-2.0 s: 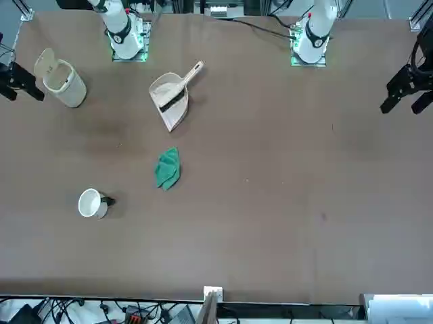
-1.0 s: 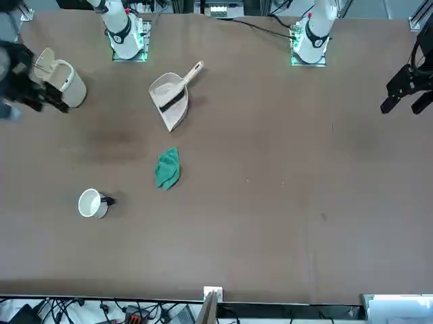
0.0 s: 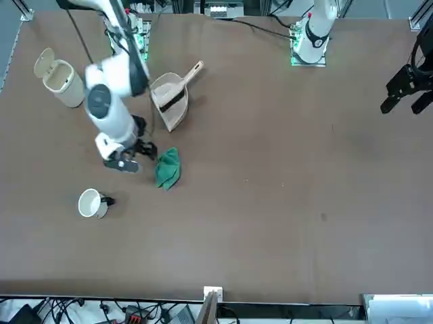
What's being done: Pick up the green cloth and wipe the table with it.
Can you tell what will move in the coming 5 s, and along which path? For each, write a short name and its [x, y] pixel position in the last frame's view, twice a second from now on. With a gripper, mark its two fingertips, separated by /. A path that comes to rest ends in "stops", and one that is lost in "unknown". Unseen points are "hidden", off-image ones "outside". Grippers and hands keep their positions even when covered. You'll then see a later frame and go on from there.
green cloth: [168, 169] [168, 169] [168, 169] [171, 168] [167, 165] [144, 151] [115, 136] [106, 130] [114, 131] [129, 138] [143, 149]
left gripper: [136, 157]/[154, 159] [157, 167]/[171, 170] [164, 173]/[176, 177] [171, 176]/[179, 178] [166, 171]/[172, 173] [140, 156]/[144, 158] [112, 142]/[116, 143] [103, 137]/[107, 138] [111, 141]/[114, 142] [127, 151]/[131, 153] [143, 165]/[146, 166]

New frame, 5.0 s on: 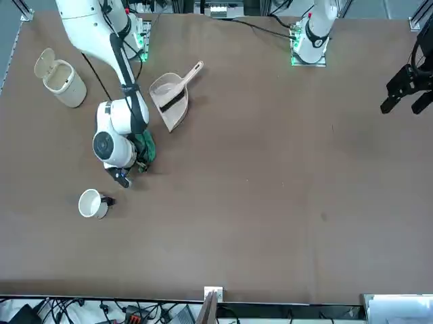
green cloth: [143, 149] [131, 136] [112, 125] [129, 133] [141, 142] [148, 151] [155, 159] [162, 161] stops
left gripper: [143, 165]/[146, 166] [124, 151]/[127, 152] [108, 141]/[111, 142] [126, 148]/[129, 149] [136, 158]/[139, 159] [144, 161]/[148, 162] [152, 164]/[156, 165] [158, 167]/[161, 165] [149, 173]/[154, 169] [103, 157]/[113, 158] [81, 151]/[91, 153]

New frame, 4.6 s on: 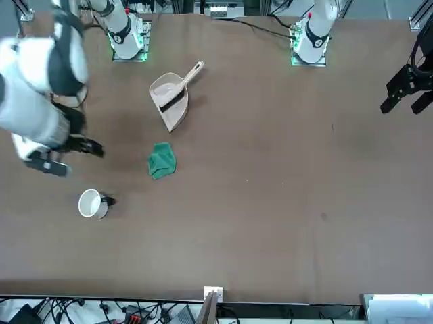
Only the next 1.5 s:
left gripper: [92, 153]/[103, 155] [77, 150]/[88, 153] [55, 139]/[71, 143] [26, 122]/[53, 126]

